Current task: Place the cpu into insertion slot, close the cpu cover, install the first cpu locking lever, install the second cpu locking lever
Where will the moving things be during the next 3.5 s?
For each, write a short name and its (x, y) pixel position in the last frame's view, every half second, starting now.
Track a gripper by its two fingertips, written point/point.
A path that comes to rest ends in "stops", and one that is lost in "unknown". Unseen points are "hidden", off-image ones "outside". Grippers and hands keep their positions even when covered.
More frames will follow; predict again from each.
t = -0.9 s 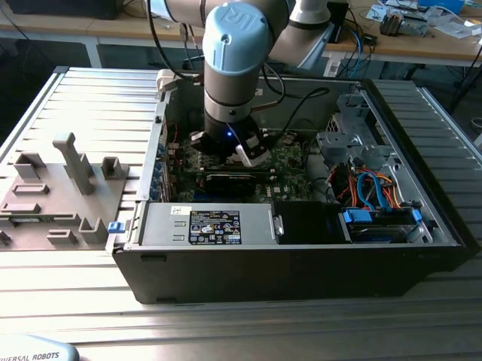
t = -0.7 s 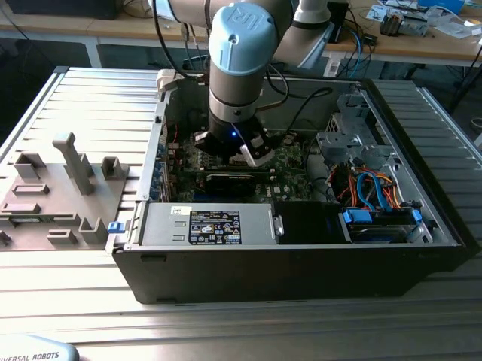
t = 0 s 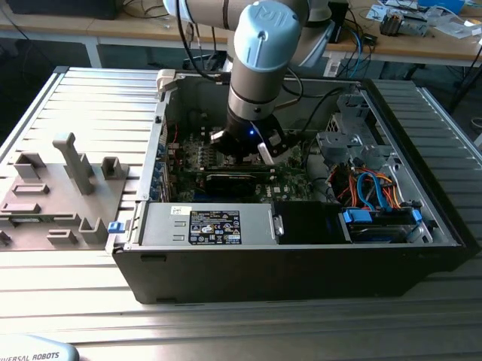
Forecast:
gripper: (239, 161)/(239, 161) (243, 159)/(243, 159) (244, 155)/(243, 155) (243, 153)/(243, 153) (244, 154)/(244, 154) (244, 151)/(244, 151) (245, 146)/(245, 146) (246, 140)/(246, 140)

